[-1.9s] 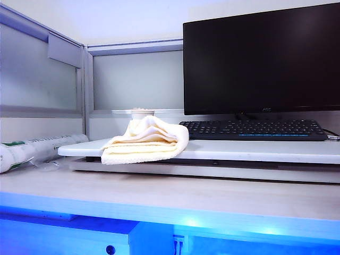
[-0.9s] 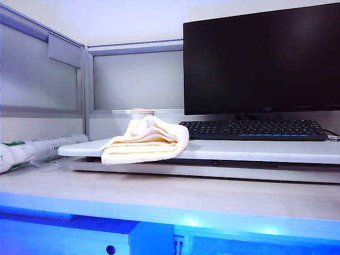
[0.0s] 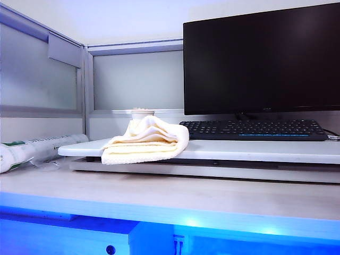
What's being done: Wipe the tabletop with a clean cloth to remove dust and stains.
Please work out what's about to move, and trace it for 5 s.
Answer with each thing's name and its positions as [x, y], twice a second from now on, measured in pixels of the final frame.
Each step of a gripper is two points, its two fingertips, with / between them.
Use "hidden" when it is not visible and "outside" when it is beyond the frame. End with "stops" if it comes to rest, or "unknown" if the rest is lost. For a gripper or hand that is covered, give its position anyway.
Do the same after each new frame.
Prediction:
folded pale yellow cloth: [147, 141] [147, 141] [147, 141] [148, 141] [153, 139] [179, 137] [223, 135] [284, 131] [308, 130] [271, 132] [202, 136]
robot's right gripper: outside [206, 59]/[233, 87] [161, 98]/[186, 122] [163, 131]/[182, 145] [180, 140]/[182, 142] [202, 145]/[204, 146] [250, 143]/[253, 144] [317, 134]/[320, 135] outside [294, 140]/[297, 141] [221, 142]/[223, 143]

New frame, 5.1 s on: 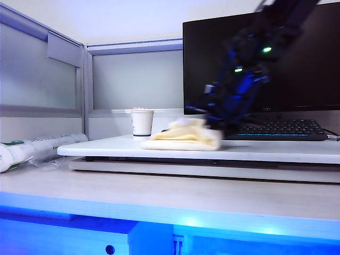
folded pale yellow cloth: [184, 137] [159, 137] [177, 135] [264, 136] [309, 136] [291, 136] [222, 136] [176, 136] [150, 136] stops
robot's right gripper: [204, 143]/[207, 144] [187, 145]/[190, 146] [208, 149]/[211, 151] [295, 151]/[298, 153] outside [321, 148]/[325, 149] [248, 146]/[251, 147] [184, 143]/[186, 144] [173, 143]/[176, 145] [152, 130]/[181, 146] [164, 73]/[194, 89]

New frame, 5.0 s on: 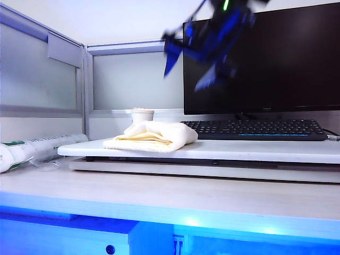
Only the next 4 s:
robot's right gripper: [164, 72]/[195, 87] [212, 31]/[243, 43] [294, 6]/[329, 16] outside outside outside outside outside outside

